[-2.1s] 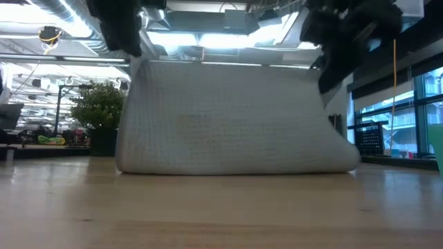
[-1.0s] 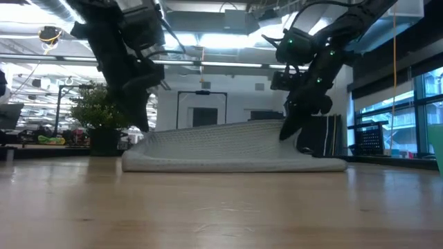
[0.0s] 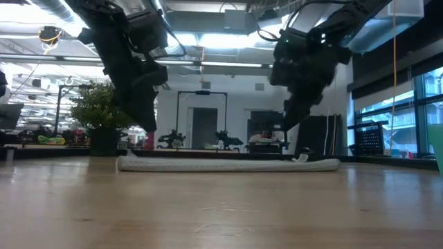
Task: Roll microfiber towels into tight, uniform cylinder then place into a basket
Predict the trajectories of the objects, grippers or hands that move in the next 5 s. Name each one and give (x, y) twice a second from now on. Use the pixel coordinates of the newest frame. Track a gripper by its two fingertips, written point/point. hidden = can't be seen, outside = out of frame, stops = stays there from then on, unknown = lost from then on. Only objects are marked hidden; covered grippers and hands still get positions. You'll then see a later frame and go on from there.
white waffle-weave towel: (228, 165) (229, 166) (218, 168) (210, 169) (209, 170) (206, 170) (206, 170) (210, 170) (213, 170) (213, 170) (211, 167)
robot's left gripper: (152, 131)/(155, 130) (141, 166)/(143, 166) (130, 167)/(129, 164) (130, 156)/(131, 155) (125, 169)/(126, 167) (154, 143)/(156, 139) (160, 171)/(162, 169) (156, 169)/(158, 166) (161, 106)/(162, 101) (154, 94)/(154, 90) (150, 94)/(150, 90)
robot's right gripper: (285, 124)/(283, 130) (311, 156)/(307, 159) (299, 157)/(298, 157) (303, 146)/(298, 152) (292, 165)/(289, 168) (277, 140)/(275, 144) (278, 163)/(276, 165) (265, 152)/(264, 154) (292, 114)/(280, 118) (310, 138)/(287, 141) (302, 182)/(279, 178)

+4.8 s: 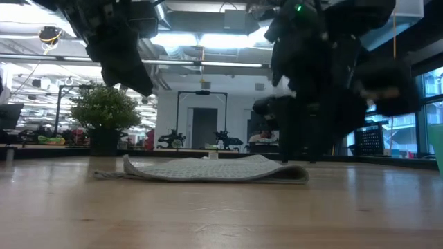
white waffle-weave towel: (213, 170) (209, 161) (206, 153) (218, 151) (230, 154) (231, 157) (229, 160) (229, 160) (227, 160) (227, 160) (232, 159)
robot's left gripper: (150, 94)/(150, 90) (150, 94)/(150, 89) (149, 95)/(149, 90) (149, 95)/(149, 90) (149, 95)/(149, 90) (150, 95)/(151, 91) (166, 118)/(167, 116) (179, 131)/(180, 130) (181, 132)/(181, 132) (177, 140)/(177, 140) (181, 155)/(180, 156)
robot's right gripper: (309, 156)/(283, 157) (292, 190)/(284, 189) (254, 136)/(254, 137) (241, 127)/(241, 127) (253, 139)/(253, 139) (258, 139)/(261, 139) (269, 134)/(261, 136) (282, 166)/(273, 163) (277, 170)/(276, 170) (273, 162)/(272, 162) (274, 162)/(273, 162)

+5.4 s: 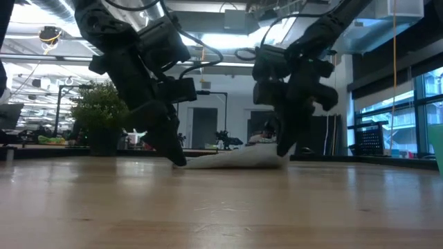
white waffle-weave towel: (237, 158) (234, 153) (231, 151) (230, 151) (230, 151) (230, 151) (230, 152) (227, 151) (222, 151) (215, 151) (210, 149)
robot's left gripper: (180, 168)/(178, 169) (177, 170)/(176, 171) (189, 155)/(188, 156) (213, 130)/(215, 129) (219, 125)/(221, 124) (217, 143)/(221, 143) (217, 153)/(220, 152) (209, 167)/(210, 167) (201, 143)/(201, 142) (204, 138)/(204, 138) (204, 127)/(204, 127)
robot's right gripper: (280, 154)/(279, 155) (262, 132)/(262, 133) (261, 131)/(261, 132) (260, 131)/(260, 131) (260, 131)/(260, 131) (260, 131)/(260, 131) (259, 131)/(259, 131) (259, 131)/(259, 131) (259, 133)/(259, 133) (246, 142)/(246, 142) (247, 159)/(247, 159)

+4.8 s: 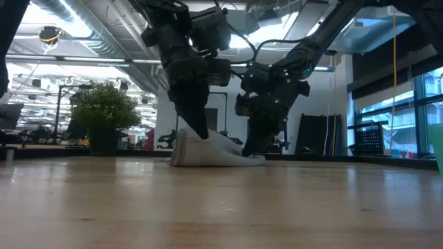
white waffle-weave towel: (211, 151) (210, 148) (218, 156) (220, 156) (223, 157) (224, 158) (220, 158) (219, 158) (223, 158) stops
robot's left gripper: (203, 137)/(203, 137) (198, 131)/(198, 131) (192, 159)/(192, 159) (192, 164)/(192, 164) (191, 165)/(191, 165) (191, 165)/(191, 165) (188, 160)/(190, 160) (193, 123)/(195, 123) (197, 90)/(199, 89) (180, 78)/(182, 77) (174, 45)/(177, 43)
robot's right gripper: (247, 158)/(247, 159) (248, 160)/(248, 160) (249, 160)/(249, 160) (256, 147)/(257, 148) (264, 127)/(261, 132) (261, 157)/(258, 159) (258, 162)/(255, 163) (258, 162)/(255, 164) (259, 152)/(256, 153) (258, 148)/(256, 149) (265, 150)/(258, 149)

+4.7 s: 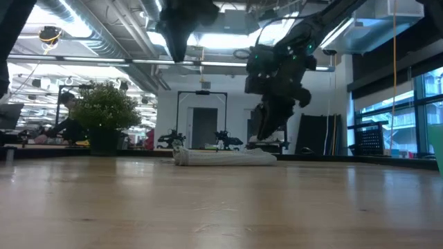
white waffle-weave towel: (224, 158) (224, 158) (223, 158) (239, 158) (238, 151) (237, 146) (237, 145) (245, 145) (255, 147) (260, 148) (260, 151)
robot's left gripper: (177, 63)/(179, 62) (174, 43)/(177, 41) (174, 43)/(177, 42) (174, 43)/(177, 42) (180, 47)/(183, 45) (213, 89)/(215, 86) (202, 136)/(204, 136) (216, 131)/(219, 131) (223, 141)/(225, 141) (229, 160)/(231, 160) (227, 161)/(230, 161)
robot's right gripper: (263, 138)/(259, 140) (261, 156)/(254, 154) (262, 167)/(257, 164) (273, 161)/(272, 161) (270, 137)/(270, 138) (267, 126)/(267, 126) (266, 123)/(266, 123) (266, 122)/(266, 123) (266, 122)/(266, 123) (265, 123)/(265, 124) (271, 123)/(271, 131)

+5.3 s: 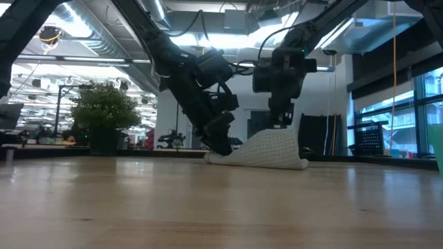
white waffle-weave towel: (261, 152) (259, 157) (256, 160) (255, 159) (258, 158) (262, 158) (245, 159) (244, 159) (244, 159) (249, 160) (257, 160)
robot's left gripper: (227, 162)/(229, 162) (226, 162)/(228, 163) (220, 165)/(222, 165) (211, 171)/(212, 171) (215, 170)/(216, 170) (219, 169)/(220, 169) (189, 174)/(191, 172) (187, 171)/(189, 170) (192, 170)/(194, 169) (198, 169)/(201, 166) (199, 168)/(202, 166)
robot's right gripper: (272, 106)/(271, 114) (286, 147)/(285, 151) (298, 161)/(297, 165) (305, 147)/(303, 151) (307, 103)/(303, 108) (317, 96)/(311, 102) (325, 94)/(318, 101) (319, 84)/(305, 95) (310, 89)/(287, 107) (298, 129)/(281, 140) (300, 130)/(282, 147)

